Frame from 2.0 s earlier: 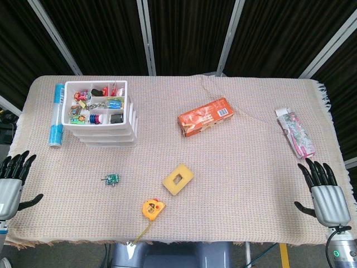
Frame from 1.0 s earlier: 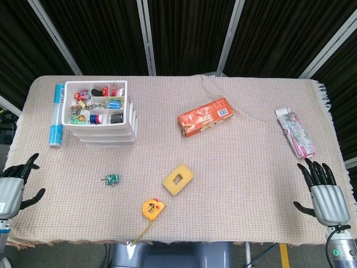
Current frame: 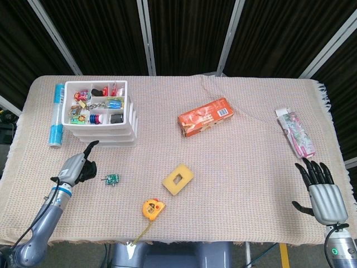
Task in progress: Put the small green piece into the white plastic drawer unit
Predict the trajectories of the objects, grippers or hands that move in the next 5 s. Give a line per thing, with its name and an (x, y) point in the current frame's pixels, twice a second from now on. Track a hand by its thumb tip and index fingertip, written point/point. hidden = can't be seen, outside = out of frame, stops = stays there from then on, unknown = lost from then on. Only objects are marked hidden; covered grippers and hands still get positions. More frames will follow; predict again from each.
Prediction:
translucent plastic drawer: (98, 112) (98, 112) (98, 112) (100, 114) (99, 121) (99, 125) (99, 125) (99, 125) (101, 132) (102, 142) (102, 146)
left robot hand: (94, 162)/(99, 141) (102, 154)/(106, 133) (106, 152)/(109, 133) (109, 152)/(113, 135) (103, 160)/(112, 149) (91, 167)/(101, 152) (74, 160)/(83, 141) (74, 152)/(82, 138) (79, 157)/(87, 149) (80, 168)/(90, 162) (83, 176)/(87, 146)

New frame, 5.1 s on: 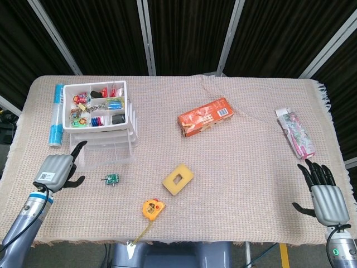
left robot hand: (84, 177)/(86, 142) (82, 199)/(92, 160) (83, 211)/(99, 180) (96, 196)/(109, 177) (110, 184)/(118, 172) (110, 182)/(116, 171) (115, 182)/(119, 171) (116, 181)/(121, 171) (116, 182)/(122, 173) (115, 182)/(120, 175) (113, 181)/(117, 175)

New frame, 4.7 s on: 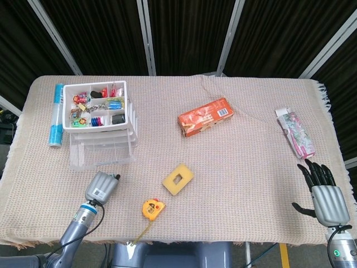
small green toy piece: (111, 179) (109, 178) (108, 179) (108, 181) (111, 186) (116, 179) (111, 161) (100, 149) (99, 144) stops
left robot hand: (114, 181)/(119, 176) (112, 180)/(116, 175) (111, 182)/(116, 176) (111, 184)/(116, 179) (114, 188)/(119, 184) (118, 182)/(125, 178) (114, 164)/(117, 156) (105, 153)/(103, 140) (109, 159)/(112, 148) (113, 183)/(119, 170) (104, 194)/(112, 181)

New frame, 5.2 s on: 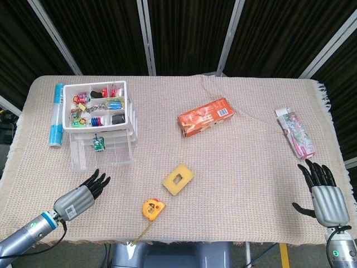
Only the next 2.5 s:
small green toy piece: (99, 143) (97, 135) hidden hidden hidden hidden
translucent plastic drawer: (102, 147) (98, 137) (98, 126) (98, 116) (98, 112) (98, 112)
left robot hand: (103, 190)/(110, 178) (101, 176)/(107, 164) (98, 164)/(102, 151) (96, 153)/(100, 140) (89, 159)/(96, 142) (76, 175)/(91, 151)

